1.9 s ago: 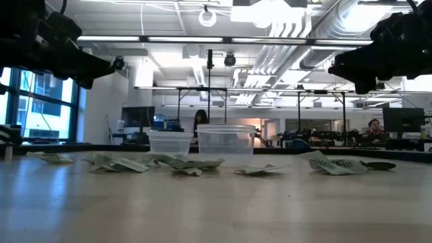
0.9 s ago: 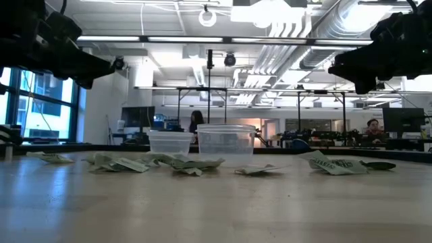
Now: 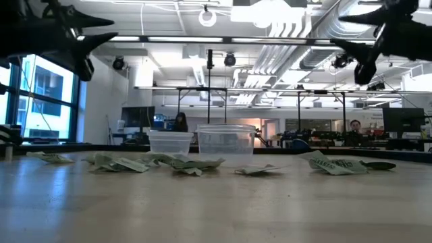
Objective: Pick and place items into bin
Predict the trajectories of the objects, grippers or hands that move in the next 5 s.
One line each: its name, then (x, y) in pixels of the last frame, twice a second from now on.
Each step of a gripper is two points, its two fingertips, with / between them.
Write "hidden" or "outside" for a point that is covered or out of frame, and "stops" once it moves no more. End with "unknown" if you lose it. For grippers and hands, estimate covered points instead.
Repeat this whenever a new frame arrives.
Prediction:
dark green packet: (378, 165) (378, 165) (378, 165) (378, 165) (380, 166) (365, 152) (345, 133) (291, 115) (226, 127) (224, 161) (225, 161)
robot's left gripper: (119, 36)/(115, 23) (120, 37)/(116, 24) (119, 70)/(119, 58) (117, 84)/(117, 73) stops
robot's right gripper: (336, 23)/(329, 42) (330, 10)/(327, 29) (368, 86)/(366, 96) (387, 142)/(362, 144) (379, 168)/(358, 162) (395, 176)/(368, 170) (374, 172)/(368, 170) (270, 104)/(270, 105) (226, 113)/(226, 114) (242, 114)/(240, 120) (342, 132)/(313, 129)

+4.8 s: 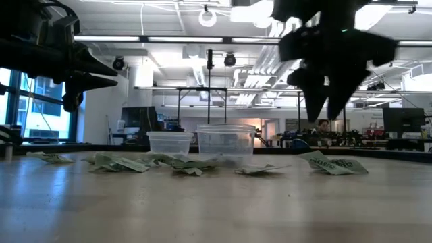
crumpled green packet: (316, 159) (316, 159) (315, 159) (315, 138) (241, 96) (221, 106) (223, 121) (224, 136) (224, 147) (223, 151) (223, 151)
printed green packet: (343, 166) (343, 166) (339, 162) (327, 165) stops
robot's right gripper: (331, 119)/(313, 122) (341, 160)/(312, 155) (334, 172)/(310, 167) (314, 145)/(313, 144) (238, 99)/(238, 100) (223, 112)/(225, 113) (225, 117)/(231, 120) (226, 132)/(230, 136) (225, 149)/(229, 153) (231, 123)/(233, 125) (314, 117)/(310, 122)

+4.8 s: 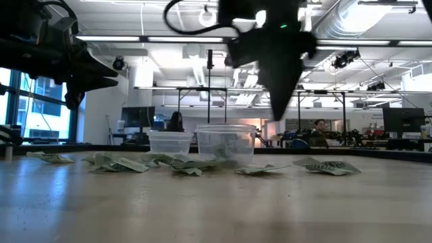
printed green packet: (327, 165) (327, 165) (328, 164) (329, 161) (302, 148) (268, 133) (234, 118) (226, 122) (225, 130) (224, 139) (223, 140)
printed green packet: (329, 169) (329, 169) (331, 171) (333, 172) (335, 171) (338, 170) (341, 169) (342, 169) (342, 169) (342, 169) (336, 165)
robot's left gripper: (117, 85)/(118, 75) (117, 85)/(117, 74) (117, 85)/(117, 75) (117, 93)/(118, 83) stops
robot's right gripper: (282, 118)/(279, 119) (324, 141)/(321, 145) (314, 157)/(317, 155) (326, 176)/(326, 170) (328, 146)/(328, 146) (240, 102)/(240, 103) (223, 119)/(223, 120) (224, 110)/(231, 119) (341, 133)/(331, 134) (343, 168)/(334, 164) (337, 177)/(335, 173)

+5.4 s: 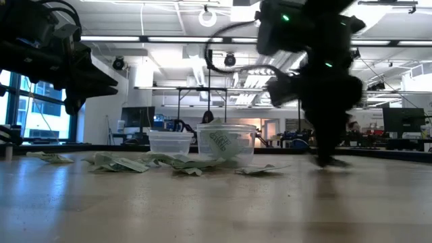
printed green packet: (330, 162) (255, 135) (227, 135) (228, 144) stops
flattened green packet: (261, 169) (261, 169) (261, 169) (261, 169) (261, 169) (261, 169) (261, 169) (266, 170) (271, 170) (248, 134) (228, 120)
robot's right gripper: (321, 166)/(321, 166) (230, 113)/(230, 113) (217, 130)/(217, 130) (222, 134)/(229, 140) (265, 109)/(255, 114) (267, 123)/(244, 129) (277, 164)/(253, 158) (282, 181)/(260, 176) (283, 179)/(281, 178) (272, 114)/(272, 114) (232, 120)/(232, 120)

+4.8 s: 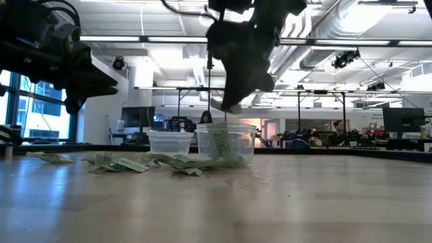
dark green packet: (226, 163) (226, 163) (226, 163) (226, 163) (226, 163) (226, 163) (227, 163) (247, 162) stops
crumpled green packet: (225, 155) (225, 155) (225, 155) (225, 155) (225, 155) (225, 155) (225, 155) (246, 155) stops
printed green packet: (221, 144) (221, 144) (221, 144) (221, 144) (221, 144) (221, 144) (222, 144) (248, 144) stops
printed green packet: (228, 146) (229, 150) (229, 150) (229, 150) (229, 150) (229, 150) (229, 150) (250, 150) stops
flattened green packet: (225, 107) (231, 140) (234, 144) (234, 144) (234, 144) (234, 144) (234, 144) (252, 145) stops
large clear plastic tub: (226, 144) (226, 144) (226, 144) (226, 144) (226, 144) (226, 144) (227, 144) (247, 145) stops
pale green packet: (181, 160) (181, 160) (181, 160) (181, 160) (181, 160) (181, 160) (181, 160) (181, 160) (181, 160) (182, 160) (190, 160)
robot's left gripper: (117, 93)/(117, 84) (117, 94)/(117, 85) (116, 91)/(115, 81) (128, 71)/(126, 61) (156, 100)/(155, 99) (187, 125)/(187, 124) (200, 134)/(199, 133) (228, 143)/(228, 142) (183, 130)/(170, 128) (202, 138)/(180, 144) (198, 161)/(181, 166)
robot's right gripper: (226, 110)/(226, 110) (226, 137)/(226, 137) (227, 123)/(230, 126) (285, 110)/(284, 110) (305, 116)/(306, 117) (292, 121)/(293, 122) (291, 121)/(293, 121) (291, 118)/(292, 119) (291, 115)/(291, 116) stops

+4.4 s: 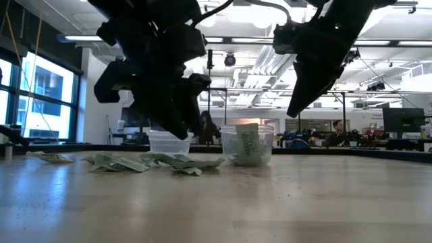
pale green packet: (181, 160) (188, 160) (196, 160) (216, 139) (240, 114) (250, 112) (251, 126) (252, 141) stops
robot's left gripper: (204, 133)/(185, 139) (203, 153)/(185, 158) (192, 163)/(188, 165) (193, 134)/(191, 135) (236, 88)/(236, 88) (247, 121)/(246, 122) (246, 127)/(243, 128) (224, 91)/(217, 88) (163, 136)/(145, 135) (178, 154)/(164, 155) (169, 164)/(164, 165)
robot's right gripper: (290, 116)/(291, 116) (289, 115)/(290, 116) (289, 115)/(290, 116) (289, 115)/(290, 115) (295, 106)/(297, 106) (327, 86)/(329, 86) (326, 86)/(328, 86) (326, 90)/(328, 90) (320, 114)/(324, 115) (323, 117)/(330, 118) (325, 119)/(332, 119)

